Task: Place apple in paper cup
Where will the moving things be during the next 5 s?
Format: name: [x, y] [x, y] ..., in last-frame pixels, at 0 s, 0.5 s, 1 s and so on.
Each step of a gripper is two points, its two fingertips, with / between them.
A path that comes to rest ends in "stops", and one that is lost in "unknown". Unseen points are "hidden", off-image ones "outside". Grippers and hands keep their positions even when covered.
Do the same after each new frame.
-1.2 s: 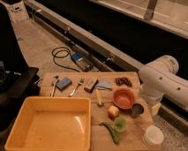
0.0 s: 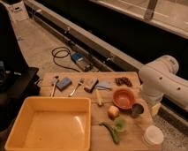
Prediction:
robot's right gripper: [153, 115]/[138, 98] [153, 115]/[138, 98] [153, 115]/[137, 98] [136, 105]/[121, 90] [134, 104]/[119, 90] [138, 107]/[123, 93] [124, 113]/[108, 101] [121, 114]/[105, 102] [120, 116]/[105, 104] [120, 114]/[104, 103] [122, 113]/[106, 104]

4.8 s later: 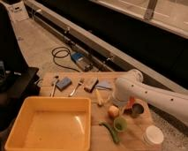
red-yellow apple: [113, 112] [113, 112] [113, 112] [117, 107] [120, 103] [127, 97] [143, 112] [154, 131] [159, 139] [159, 137] [157, 136]
robot's right gripper: [121, 113]/[105, 104] [122, 113]/[106, 104] [120, 117]/[105, 108] [116, 116]/[109, 111] [115, 107]/[114, 107] [126, 100]/[125, 99] [144, 114]/[143, 112] [154, 134]/[153, 132] [158, 140]/[157, 138] [159, 137]/[157, 135] [157, 141]/[149, 124]

